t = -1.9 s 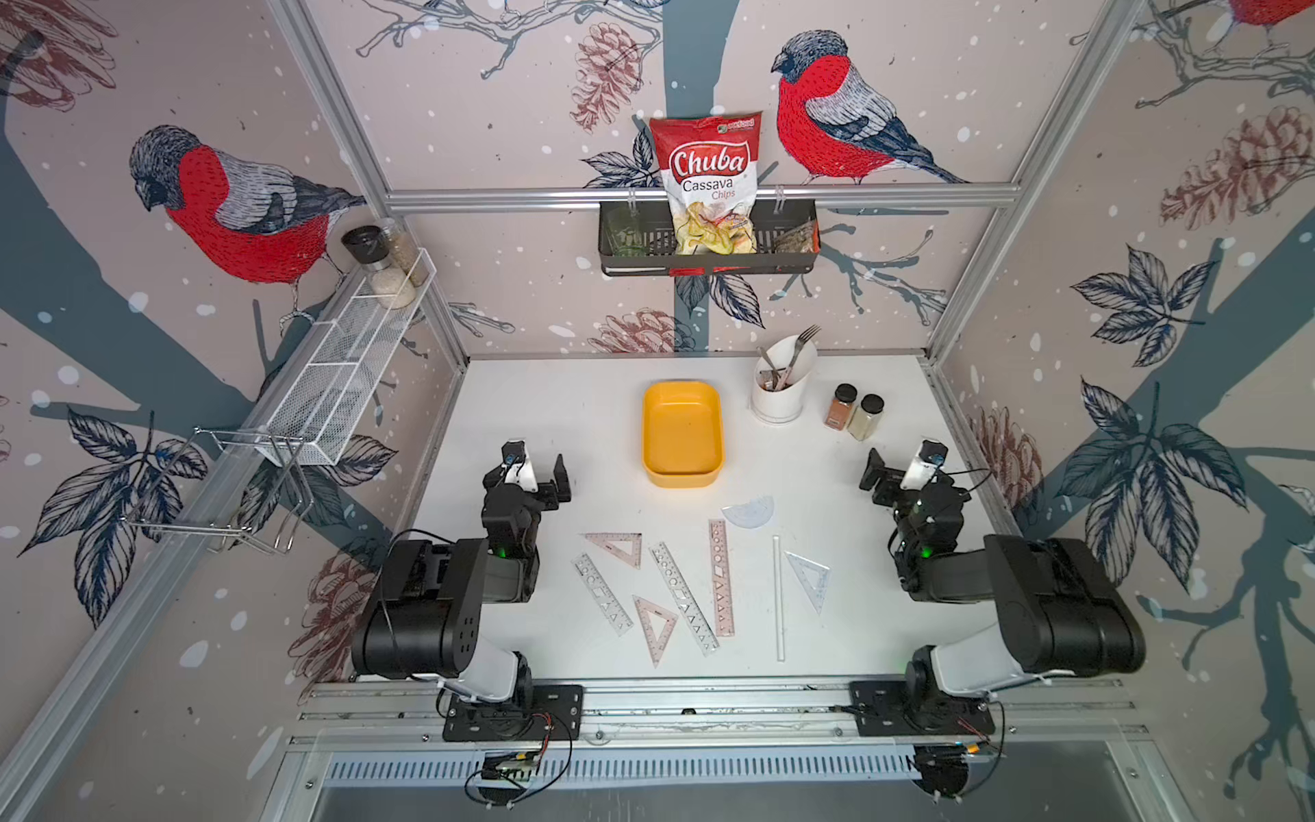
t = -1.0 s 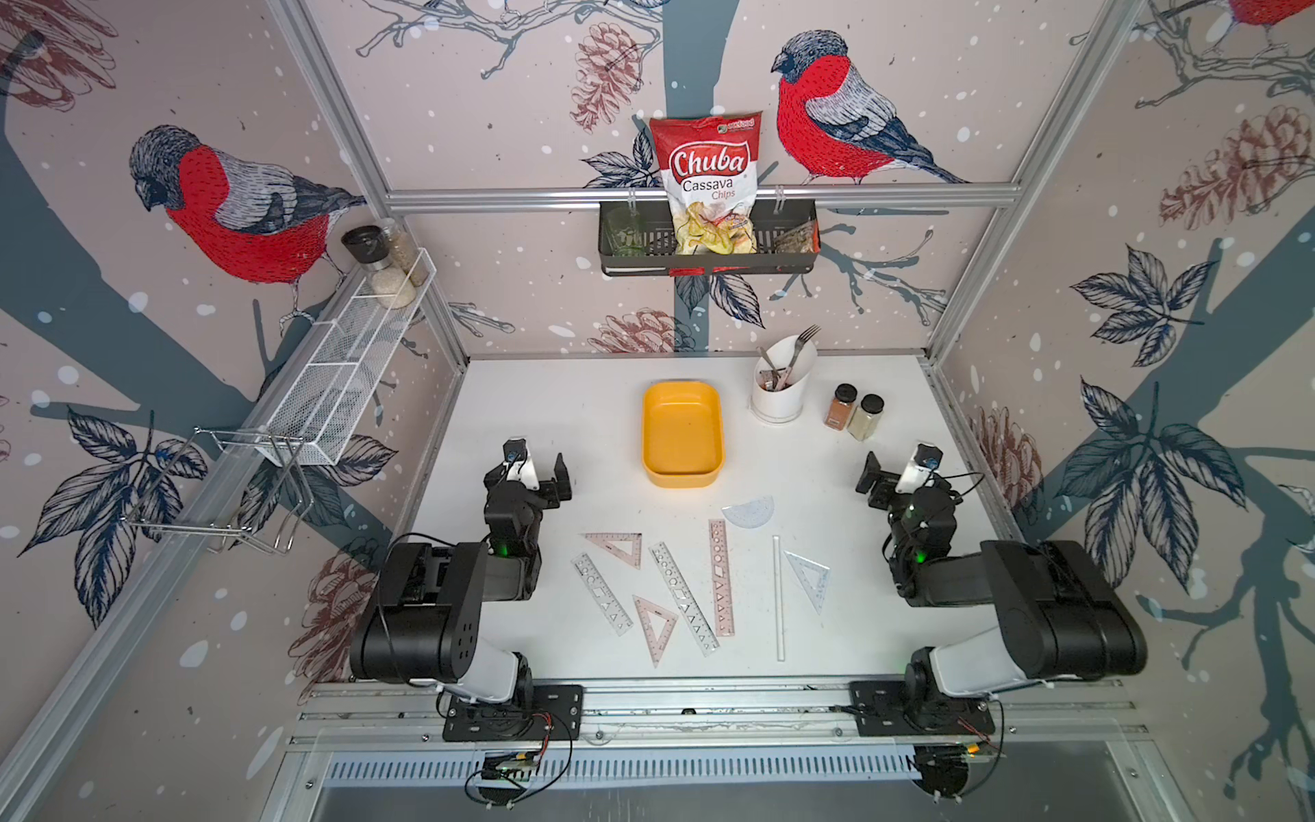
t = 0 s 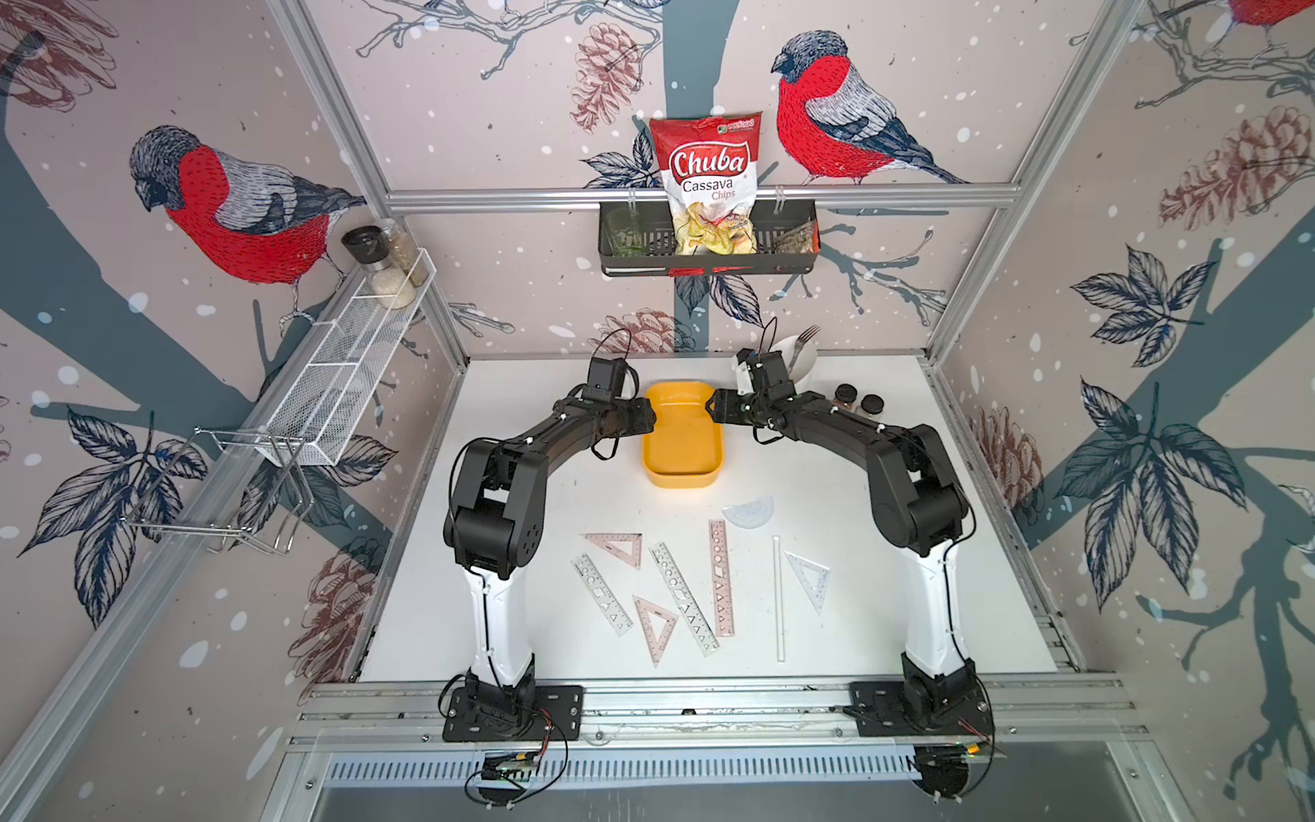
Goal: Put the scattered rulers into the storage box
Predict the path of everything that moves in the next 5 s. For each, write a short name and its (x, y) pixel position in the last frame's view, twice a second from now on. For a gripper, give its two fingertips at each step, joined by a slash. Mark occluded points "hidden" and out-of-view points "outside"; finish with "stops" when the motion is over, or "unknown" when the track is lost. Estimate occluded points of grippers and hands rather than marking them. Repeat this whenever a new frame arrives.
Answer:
yellow storage box: (682, 432) (677, 447) (673, 457) stops
thin clear ruler: (779, 598) (779, 598) (779, 598) (779, 598) (779, 598) (779, 598) (779, 598) (776, 561) (746, 488) (713, 454) (695, 458)
robot's left gripper: (634, 419)/(656, 416) (639, 442)/(649, 440) (633, 464)/(644, 462) (622, 453)/(642, 448) (637, 488)/(661, 484) (659, 516)/(682, 516) (653, 513)/(677, 514) (636, 489)/(660, 486) (616, 448)/(639, 442) (604, 464)/(626, 456) (609, 467)/(631, 460)
robot's right gripper: (706, 405)/(732, 407) (699, 427)/(710, 427) (698, 451)/(711, 451) (705, 441)/(724, 441) (732, 507)/(756, 506) (764, 565)/(782, 567) (778, 580)/(785, 581) (782, 561)/(787, 562) (755, 466)/(760, 467) (689, 419)/(694, 420) (680, 445)/(684, 445)

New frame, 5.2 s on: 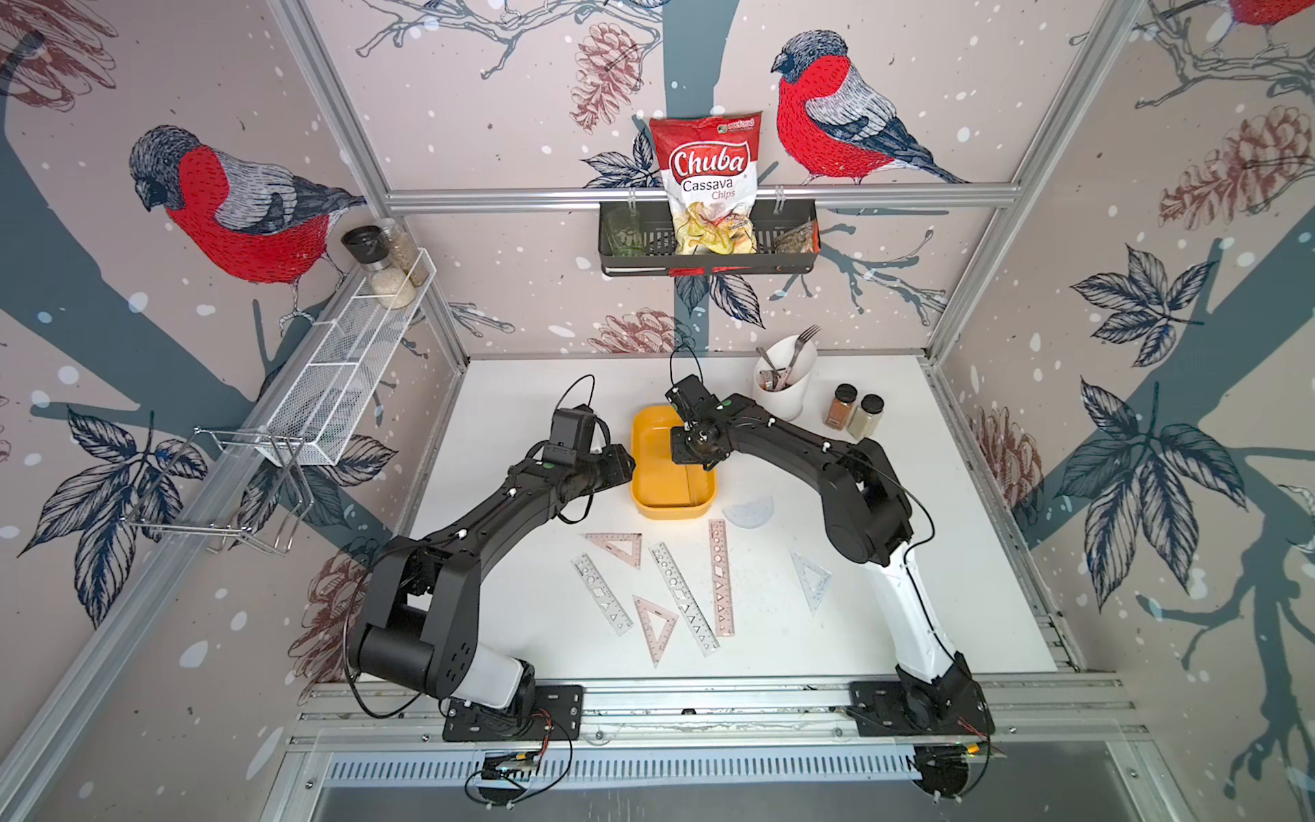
robot's left gripper: (611, 470)/(634, 463) (615, 475)/(636, 467) (625, 485)/(647, 477) (631, 490)/(646, 484) (642, 474)/(651, 471) (634, 461)/(654, 455) (676, 549)/(695, 547) (693, 573)/(706, 572) (697, 574)/(710, 572) (708, 567)/(721, 566) (715, 566)/(716, 566)
robot's right gripper: (682, 454)/(687, 453) (681, 449)/(693, 449) (701, 450)/(718, 450) (706, 473)/(720, 473) (711, 456)/(721, 457) (718, 448)/(736, 449) (731, 559)/(734, 558) stops

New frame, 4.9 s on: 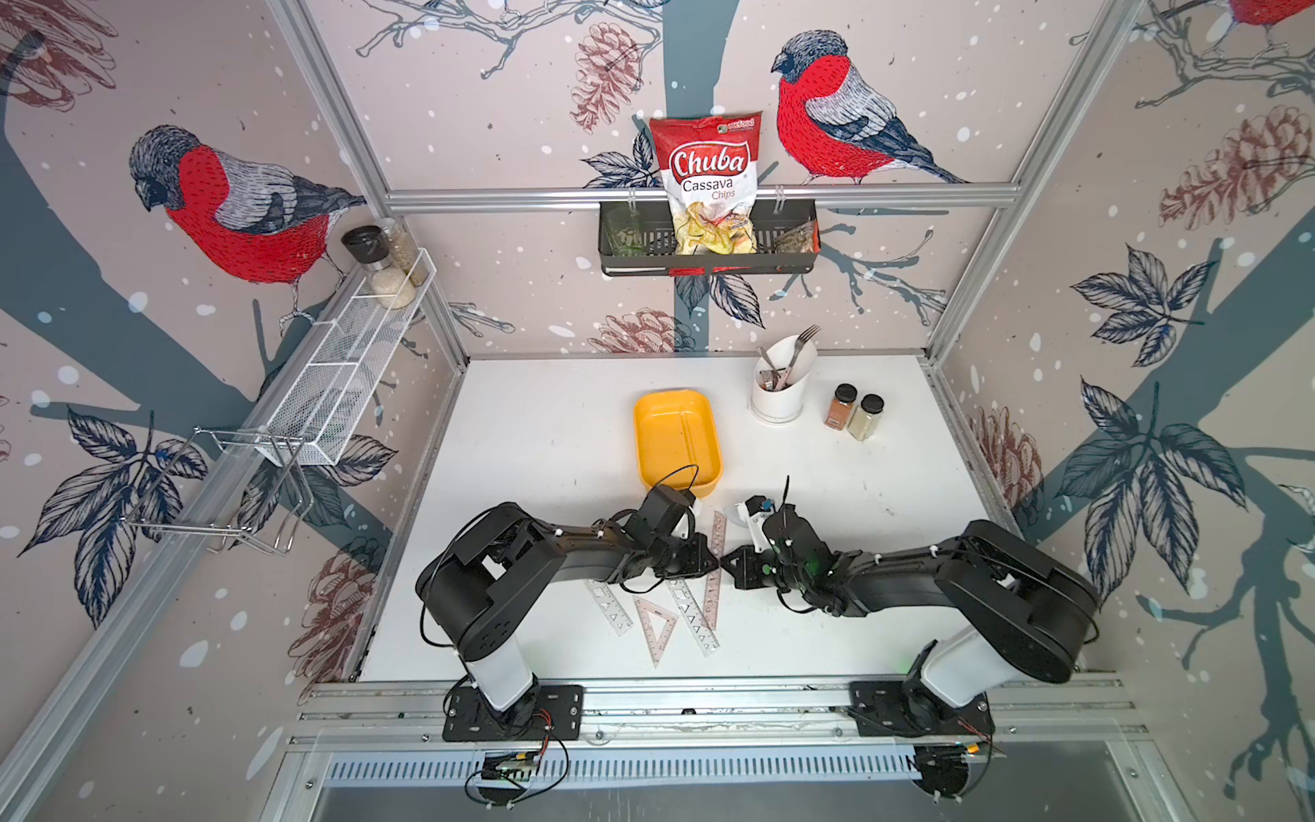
pink straight ruler: (713, 569) (717, 538) (709, 493) (707, 483) (686, 444) (672, 436) (666, 442) stops
robot's left gripper: (714, 566)/(718, 566) (718, 531)/(720, 530) (709, 484)/(710, 483) (708, 479)/(709, 478) (662, 447)/(682, 435) (630, 436)/(660, 429) (628, 439)/(657, 432) (626, 443)/(656, 435) (627, 445)/(656, 438) (626, 446)/(655, 438) (617, 470)/(646, 461)
robot's right gripper: (723, 562)/(724, 562) (733, 532)/(743, 531) (721, 517)/(726, 520) (708, 507)/(709, 508) (693, 467)/(693, 468) (672, 450)/(673, 450) (660, 458)/(661, 458) (661, 464)/(663, 464) (660, 467)/(663, 468) (659, 460)/(670, 463) (666, 494)/(686, 490)

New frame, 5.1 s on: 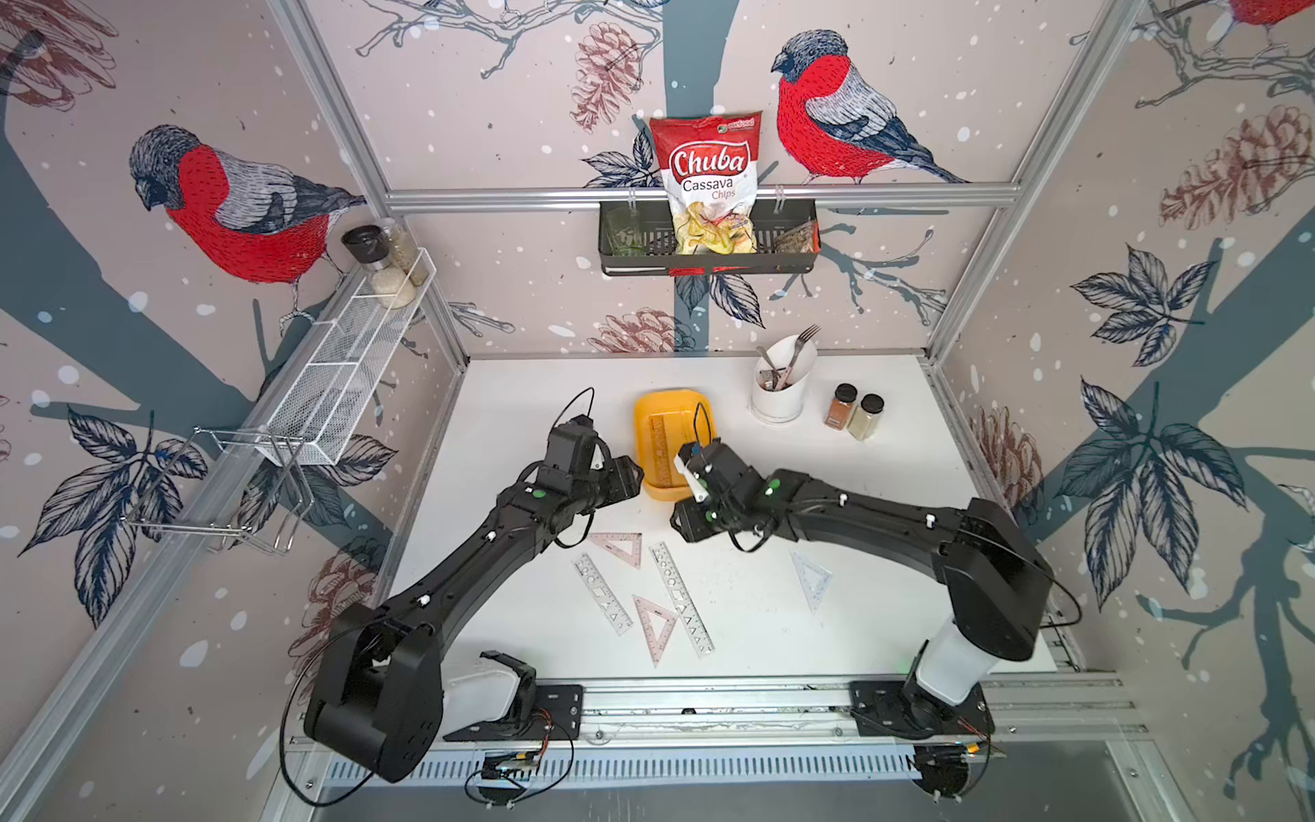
long clear stencil ruler: (682, 598) (682, 598) (690, 587) (697, 577) (697, 577) (697, 577) (690, 575) (688, 572) (693, 561) (697, 506) (697, 478)
robot's left gripper: (612, 482)/(641, 472) (606, 513)/(635, 501) (617, 518)/(647, 507) (651, 539)/(675, 532) (668, 567)/(687, 562) (674, 568)/(693, 562) (681, 564)/(699, 558) (685, 564)/(694, 561) (691, 563)/(693, 562) (696, 489)/(698, 488) (694, 468)/(695, 467)
robot's right gripper: (671, 523)/(691, 515) (663, 595)/(689, 579) (679, 568)/(698, 561) (695, 554)/(708, 552) (702, 564)/(704, 564) (702, 568)/(703, 568) (697, 565)/(698, 565) (696, 562)/(698, 562) (702, 548)/(710, 547) (712, 518)/(721, 523) (701, 499)/(702, 500)

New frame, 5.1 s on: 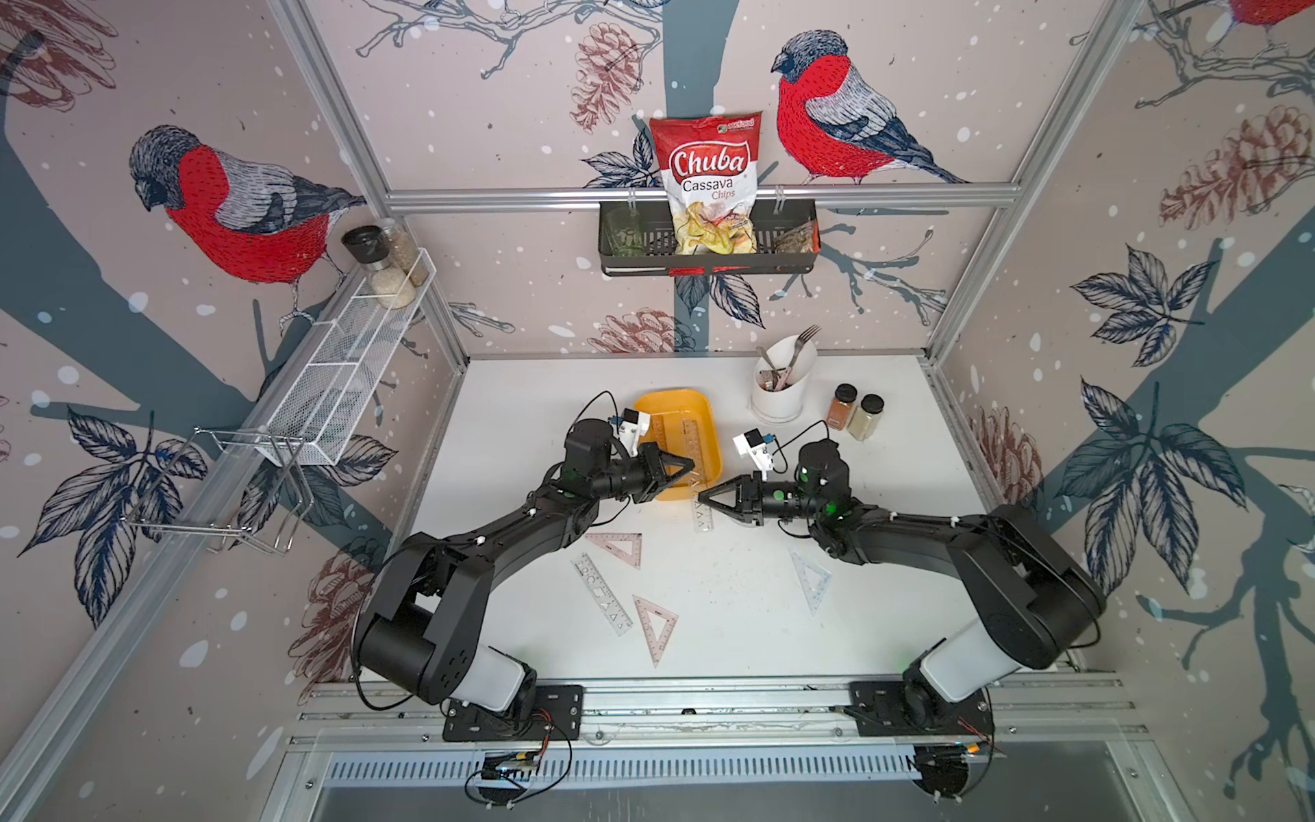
long clear stencil ruler: (697, 473) (678, 437) (672, 436) (675, 443) stops
clear blue triangle ruler: (810, 580) (810, 580) (810, 580) (810, 580) (810, 580) (810, 580) (805, 578) (779, 573) (762, 568) stops
robot's left gripper: (693, 465)/(693, 464) (641, 427)/(657, 415) (632, 445)/(650, 434) (631, 453)/(650, 441) (636, 451)/(654, 439) (684, 502)/(715, 498) (690, 519)/(722, 516) (682, 527)/(714, 524) (669, 532)/(701, 527) (674, 540)/(703, 536) (701, 541)/(726, 538)
robot's right gripper: (700, 497)/(700, 498) (677, 447)/(678, 448) (667, 456)/(669, 457) (661, 458)/(666, 460) (659, 442)/(670, 444) (773, 533)/(799, 537) (805, 576)/(845, 588) (784, 575)/(810, 578) (750, 569)/(772, 565) (753, 551)/(770, 548) (764, 559)/(770, 559)

